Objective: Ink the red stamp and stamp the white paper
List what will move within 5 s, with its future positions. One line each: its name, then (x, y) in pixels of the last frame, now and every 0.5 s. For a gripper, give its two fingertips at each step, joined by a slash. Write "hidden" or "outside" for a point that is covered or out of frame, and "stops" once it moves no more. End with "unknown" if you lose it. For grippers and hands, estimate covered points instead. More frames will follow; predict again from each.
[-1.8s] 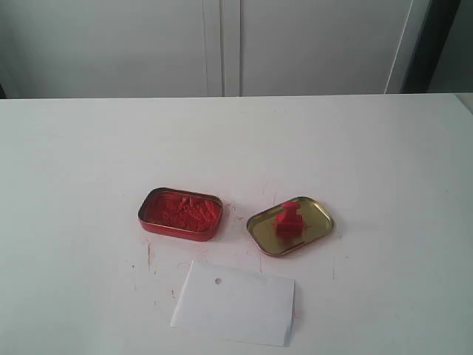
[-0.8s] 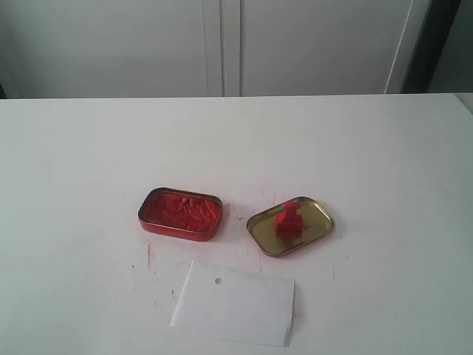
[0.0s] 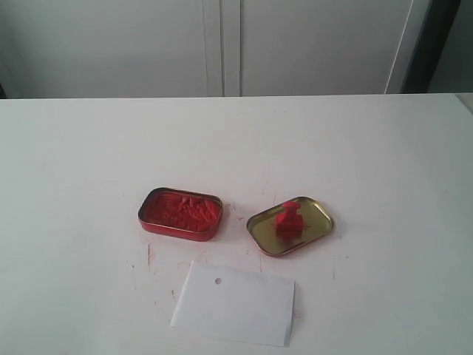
robot's right gripper: outside outside outside outside (450, 161)/(450, 161) (399, 161)/(399, 161) (334, 161)/(334, 161) (302, 181)/(302, 181) (289, 199)/(287, 191) (293, 209)/(287, 191) (288, 227)/(284, 213)

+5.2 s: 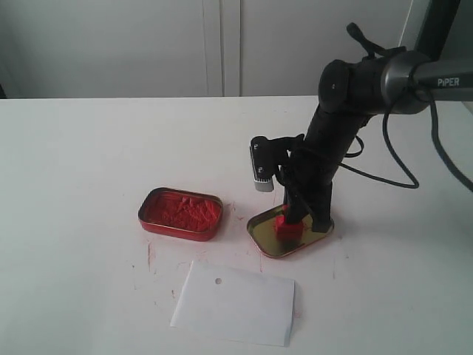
red stamp: (289, 223) (284, 188) (221, 165) (186, 189) (184, 200) (188, 212) (188, 212) (188, 207) (189, 197) (189, 192) (195, 197)
red ink tin: (181, 214) (181, 214) (181, 214) (181, 214) (181, 214) (181, 214) (181, 214) (182, 210) (182, 202) (183, 203) (184, 212)
robot's right gripper: (287, 223)/(285, 217) (280, 193)/(281, 187) (219, 167)/(222, 162) (183, 187)/(188, 182) (185, 198)/(190, 193) (188, 218)/(193, 213) (187, 216)/(192, 211) (188, 199)/(193, 194) (188, 193)/(193, 188) stops

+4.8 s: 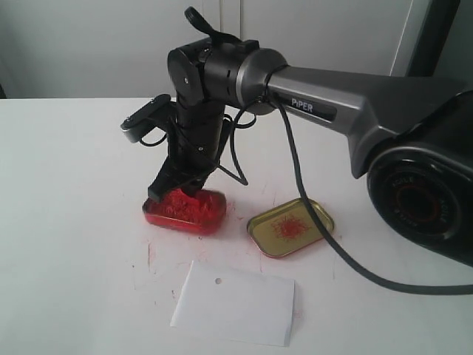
red stamp: (189, 193) (204, 202) (225, 221) (243, 262) (247, 292) (251, 298) (251, 298) (248, 297) (243, 295) (246, 291) (246, 281)
white paper: (236, 304) (236, 304) (236, 304) (236, 304) (236, 304) (237, 304) (237, 304) (235, 303) (231, 300) (232, 297) (232, 291)
robot's right gripper: (189, 193)/(194, 189) (196, 194)/(201, 190) (219, 220)/(225, 215) (239, 272)/(246, 266) (239, 290)/(246, 284) (245, 302)/(252, 297) (246, 307)/(253, 301) (245, 307)/(251, 302) (238, 306)/(245, 301) (240, 293)/(248, 288) (236, 275)/(243, 270)

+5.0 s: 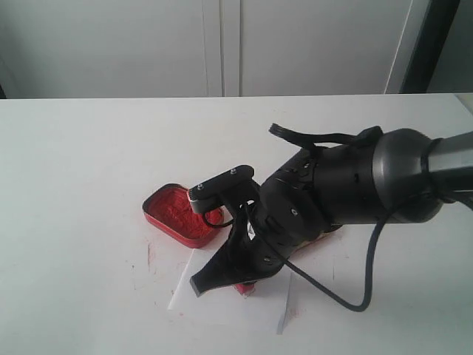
red stamp: (246, 281) (246, 258) (245, 234) (250, 199) (244, 178) (239, 181) (240, 188) (243, 191) (248, 192) stops
robot's right gripper: (236, 275)/(243, 270) (227, 251)/(235, 247) (232, 232)/(240, 229) (247, 197)/(255, 197) (235, 170)/(241, 172) (231, 175)/(236, 179) (233, 185)/(237, 189) (229, 180)/(239, 189) (244, 172)/(258, 182) (267, 172)/(269, 173) (279, 176)/(279, 176)

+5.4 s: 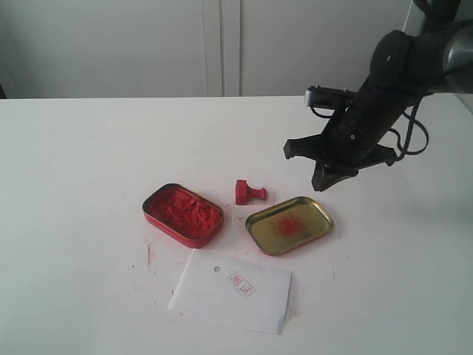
robot's right gripper: (312, 187)/(312, 187) (381, 208)/(382, 208) (418, 201)/(419, 201) (449, 205)/(450, 205) outside outside outside outside outside outside outside

